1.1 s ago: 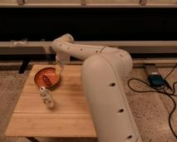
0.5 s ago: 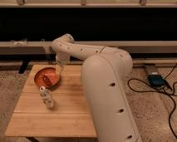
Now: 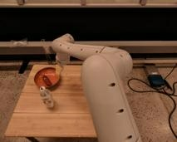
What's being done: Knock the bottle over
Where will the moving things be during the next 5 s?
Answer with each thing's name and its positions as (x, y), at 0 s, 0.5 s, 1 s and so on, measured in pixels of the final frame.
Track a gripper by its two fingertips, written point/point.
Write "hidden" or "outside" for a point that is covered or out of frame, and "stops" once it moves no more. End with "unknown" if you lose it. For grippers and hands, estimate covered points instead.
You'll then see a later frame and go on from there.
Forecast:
robot's right gripper: (57, 75)/(65, 63) (57, 75)/(65, 63) (57, 75)/(65, 63) (57, 75)/(65, 63) (55, 75)/(63, 61) (45, 81)/(53, 65) (39, 86)/(46, 68) (36, 88)/(42, 70) (30, 94)/(36, 74) (36, 94)/(42, 75) (38, 92)/(44, 73)

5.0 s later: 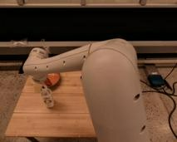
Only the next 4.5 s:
robot's right gripper: (38, 92)/(44, 73) (38, 92)/(44, 73) (38, 92)/(44, 73) (38, 92)/(44, 73) (38, 92)/(44, 73) (38, 92)/(44, 73) (37, 90)/(45, 72) (37, 90)/(45, 72) (36, 91)/(43, 72) (43, 88)/(51, 69)

